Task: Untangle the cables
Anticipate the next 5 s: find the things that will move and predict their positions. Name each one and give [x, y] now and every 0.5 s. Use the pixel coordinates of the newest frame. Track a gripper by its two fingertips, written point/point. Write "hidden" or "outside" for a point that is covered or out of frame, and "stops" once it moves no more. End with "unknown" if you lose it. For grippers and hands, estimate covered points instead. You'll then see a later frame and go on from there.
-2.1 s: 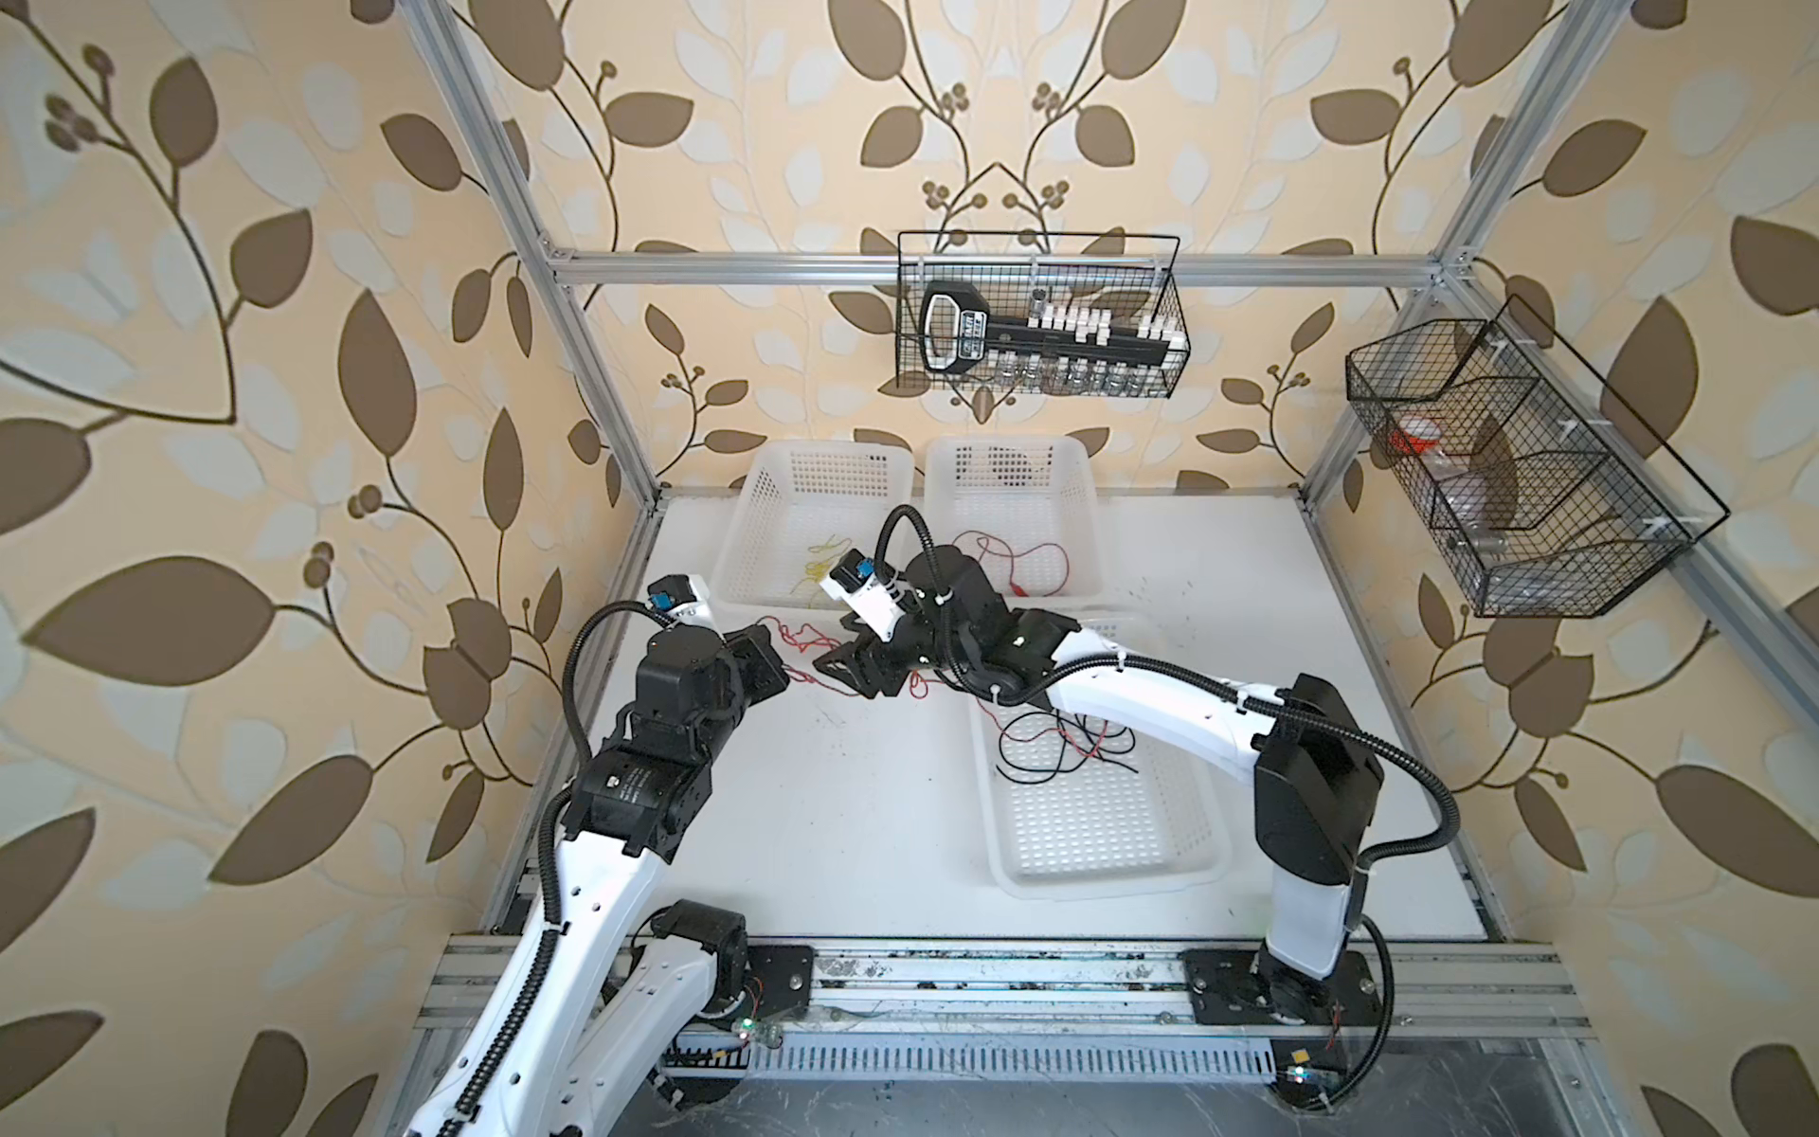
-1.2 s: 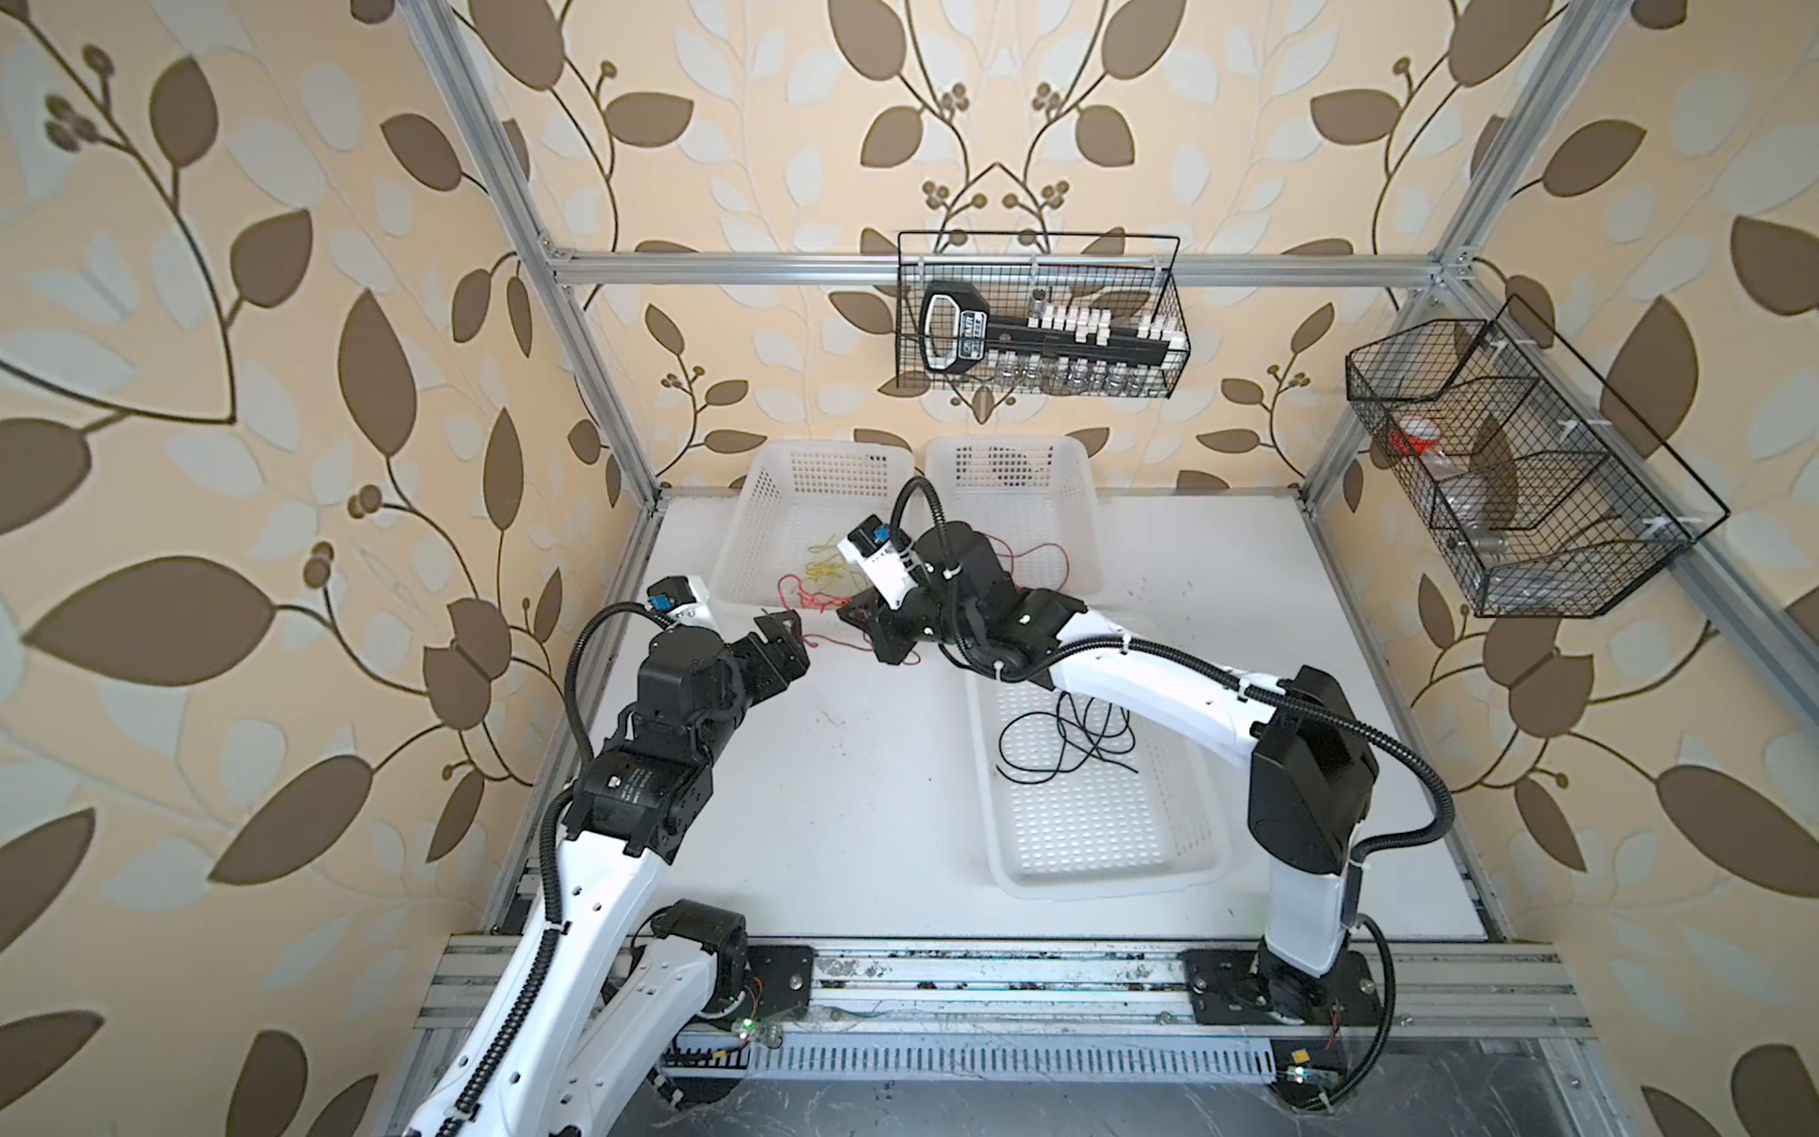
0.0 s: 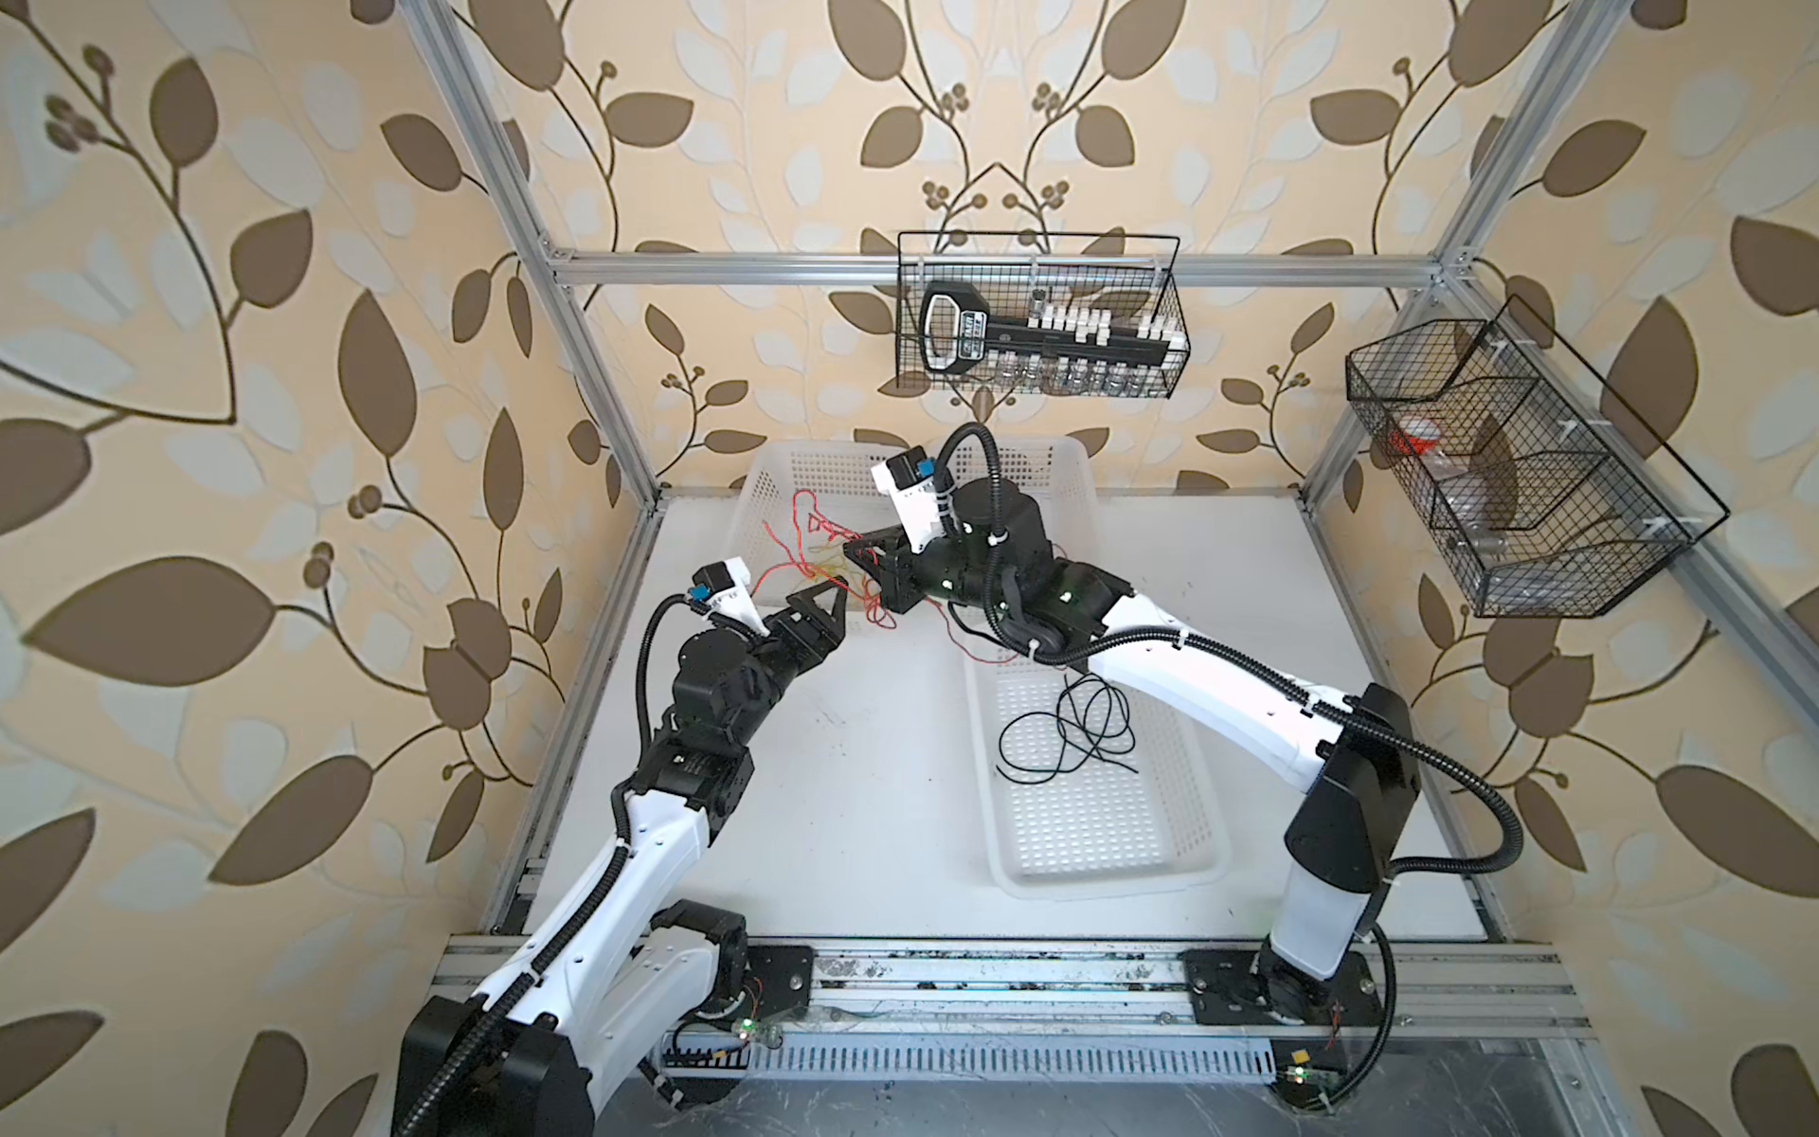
red cable: [890, 574] [899, 568] [900, 585] [950, 570] [1056, 518] [1150, 520] [1219, 520] [1177, 517] [1130, 515] [1083, 513] [1057, 509]
red cable: [841, 571] [848, 567] [849, 581] [862, 592] [854, 604] [873, 611] [895, 620] [918, 634] [931, 638] stops
left gripper: [844, 611]/[841, 577] [848, 612]/[852, 583] [843, 601]/[844, 585] [824, 608]/[820, 595] [785, 648]/[769, 630] [760, 649]/[747, 636] [745, 654]/[736, 642] [750, 648]/[733, 620] [820, 674]/[821, 636] [889, 700]/[908, 653] [934, 692]/[953, 648]
right gripper: [844, 551]/[850, 540] [855, 548]/[860, 538] [853, 570]/[859, 559] [937, 548]/[943, 536] [1133, 496]/[1140, 482] [1223, 513]/[1231, 499] [1299, 529]/[1307, 514] [1242, 512]/[1251, 500] [1195, 497]/[1203, 486] [1148, 482]/[1156, 471] [1123, 475]/[1131, 463]

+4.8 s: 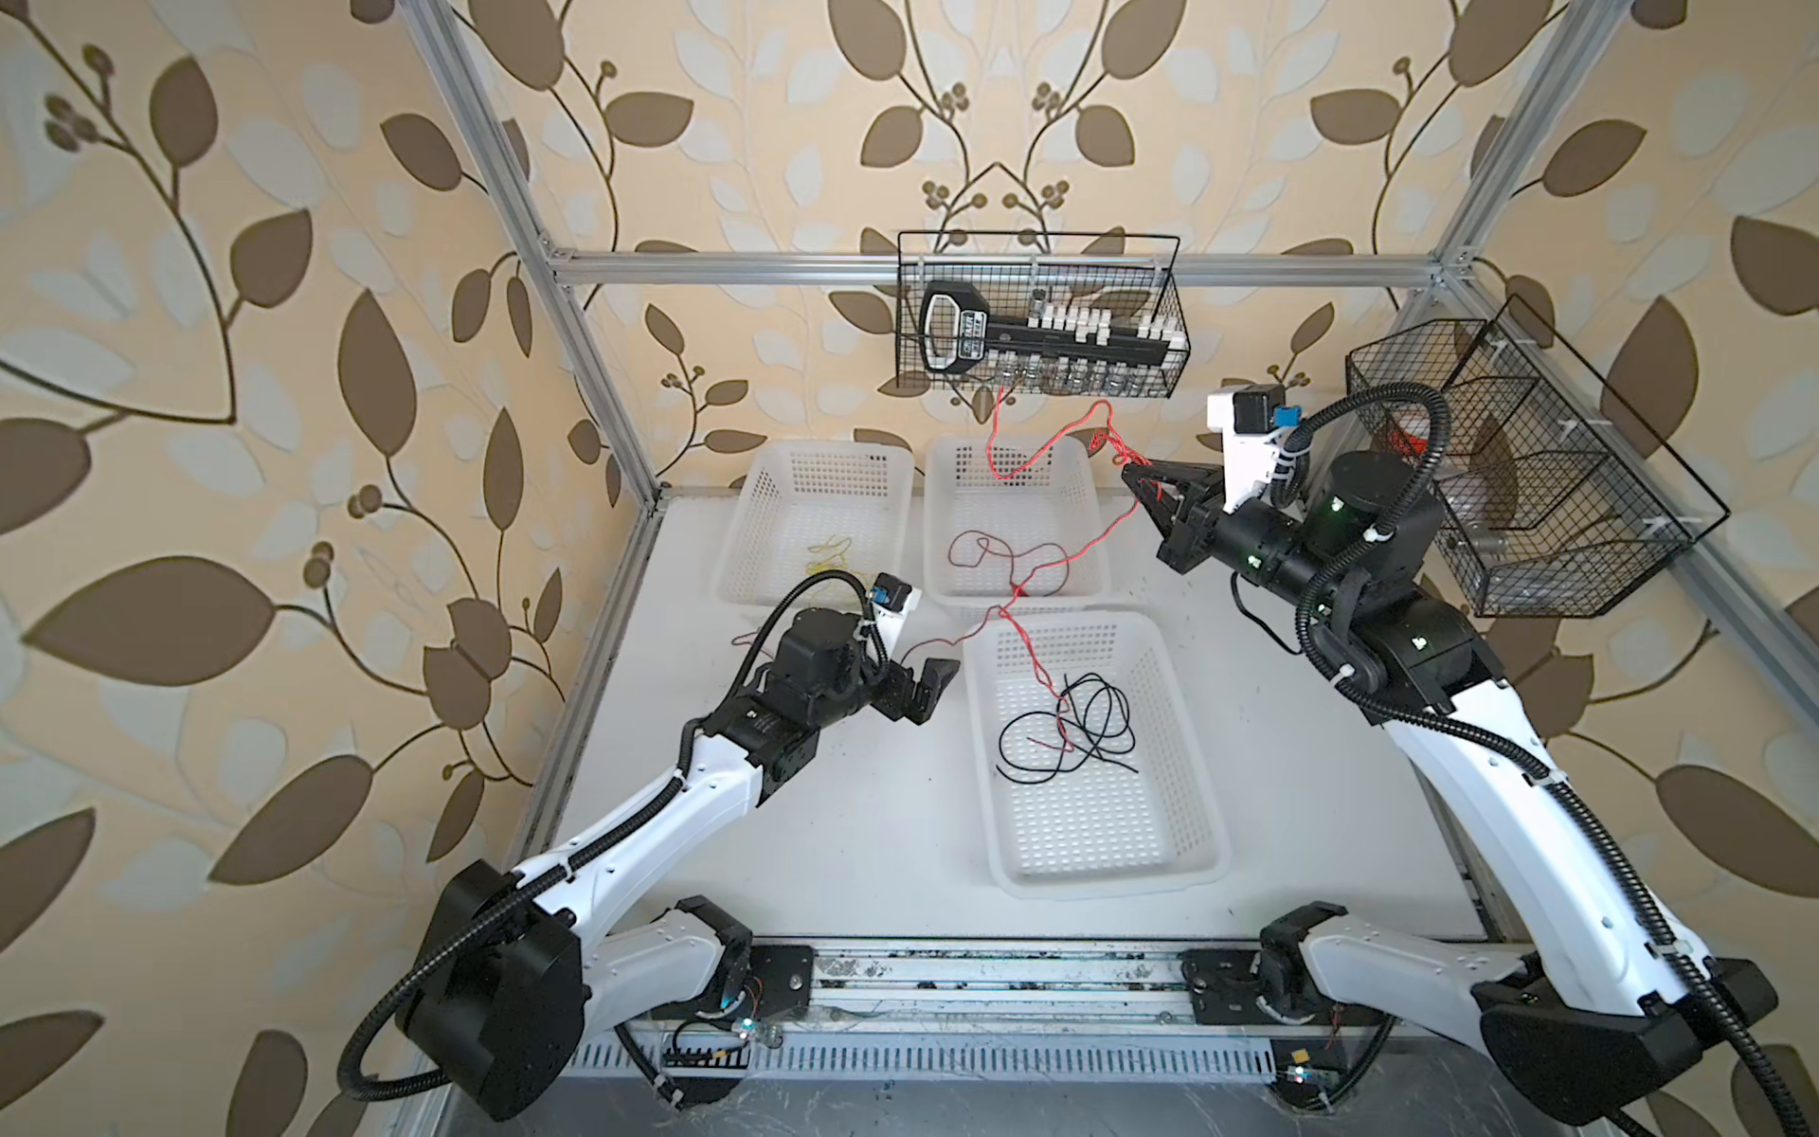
red cable: [1057, 512] [1057, 506] [1088, 510] [1110, 517] [1167, 519] [1075, 503] [1013, 501] [997, 509] stops
red cable: [952, 645] [922, 635] [908, 629] [803, 586] [726, 583] [771, 576] [810, 567] [845, 555] [876, 545] [903, 536] [920, 530]
left gripper: [927, 713]/[955, 662] [945, 659]/[949, 626] [927, 626]/[917, 606] [842, 611]/[827, 594] [788, 615]/[771, 598] [810, 607]/[794, 590] [835, 597]/[823, 582] [868, 587]/[859, 572] [900, 578]/[891, 564] [929, 567]/[921, 553] [951, 550]/[944, 537]
right gripper: [1123, 475]/[1131, 463] [1123, 475]/[1131, 463] [1165, 489]/[1173, 478] [1233, 517]/[1241, 505] [1270, 509]/[1279, 498] [1181, 489]/[1192, 477] [1098, 515]/[1108, 499] [1057, 566]/[1067, 539] [1070, 582]/[1071, 550] [1060, 600]/[1058, 563] [983, 621]/[995, 586]

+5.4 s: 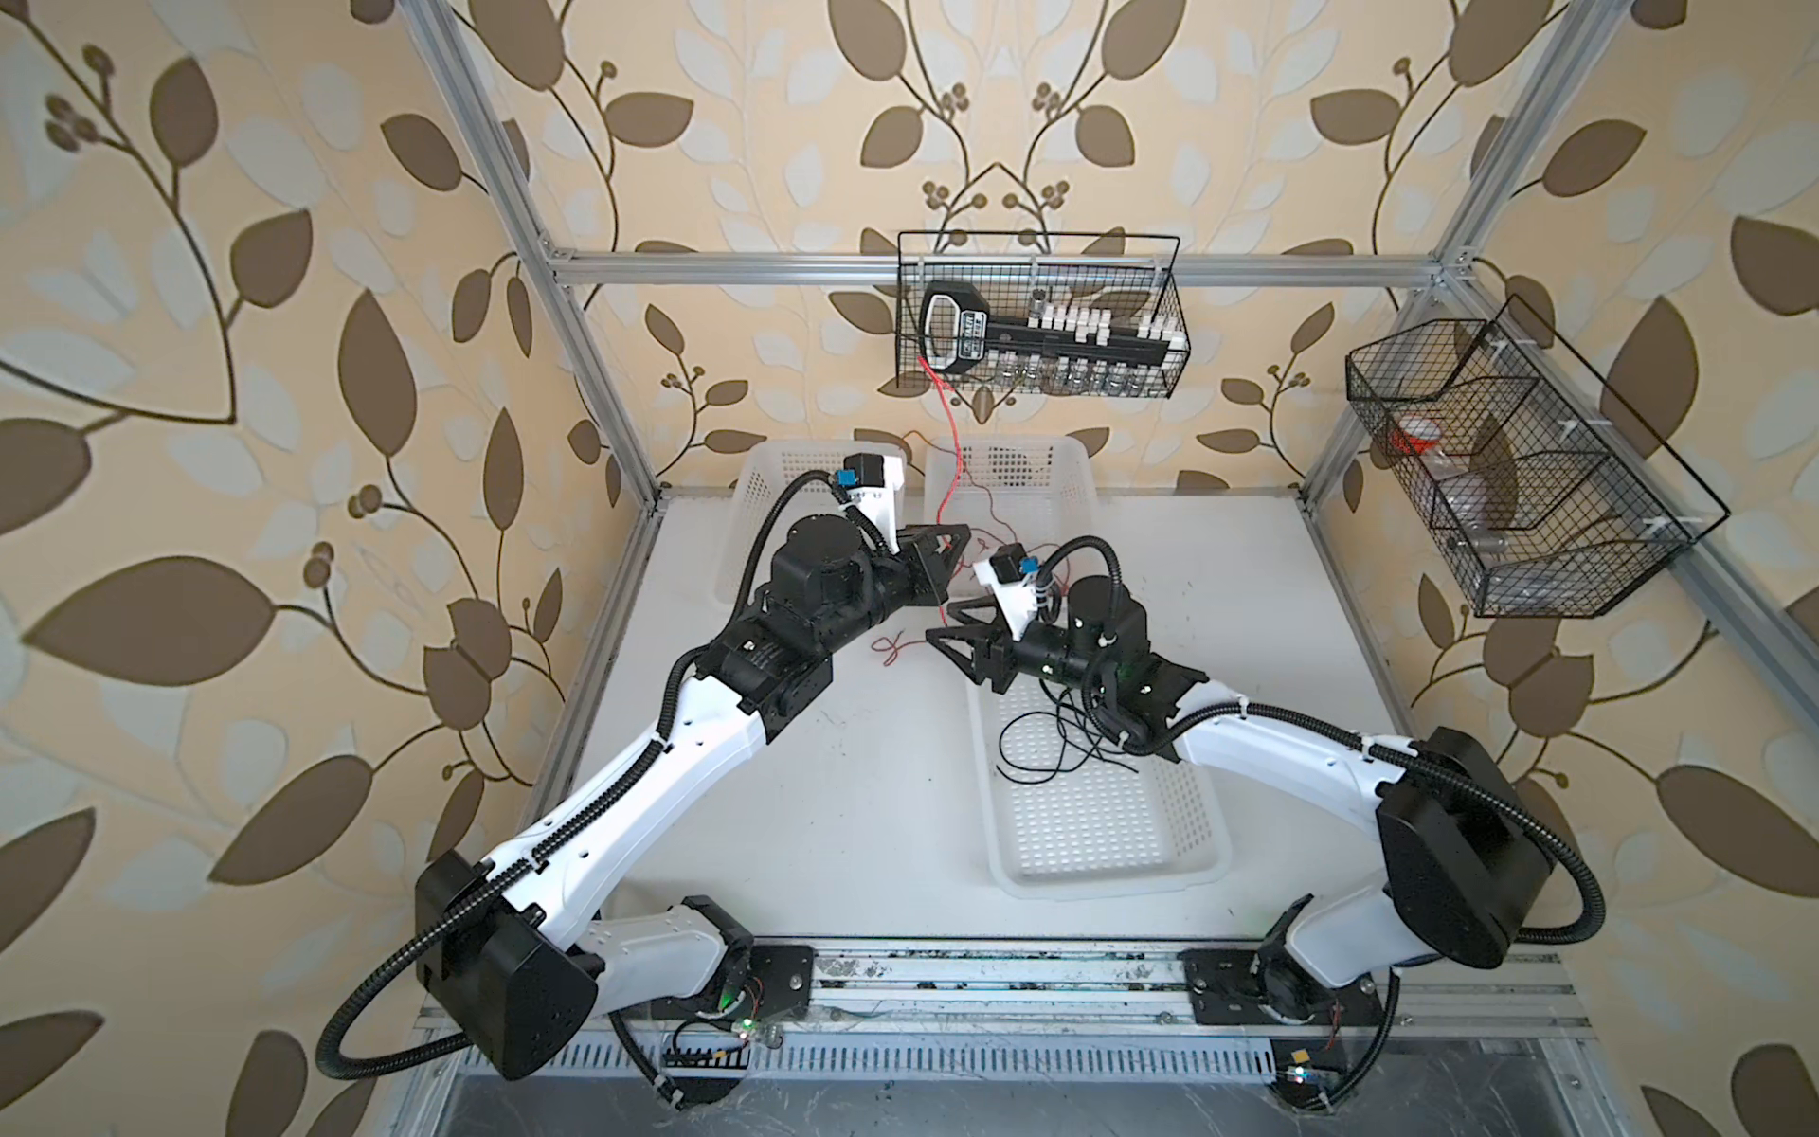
red cable: [932, 526] [919, 545] [946, 544] [994, 446] [1018, 371] [1024, 411] [1035, 490] [1040, 506] stops
left gripper: [966, 537]/[961, 526] [913, 553]/[907, 539] [937, 572]/[932, 558] [932, 604]/[927, 571] [911, 632]/[907, 586] [903, 644]/[899, 599] [901, 652]/[896, 607] [886, 655]/[876, 610] [867, 657]/[853, 611] [829, 673]/[812, 636] [791, 690]/[772, 661]
right gripper: [927, 637]/[949, 603] [977, 575]/[989, 563] [1008, 549]/[1018, 540] [1070, 472]/[1078, 462] [1108, 414]/[1116, 403] [1095, 453]/[1104, 437] [1068, 530]/[1077, 506] [1076, 558]/[1078, 528] [1091, 574]/[1086, 537] [1129, 626]/[1132, 582] [1167, 678]/[1178, 627]

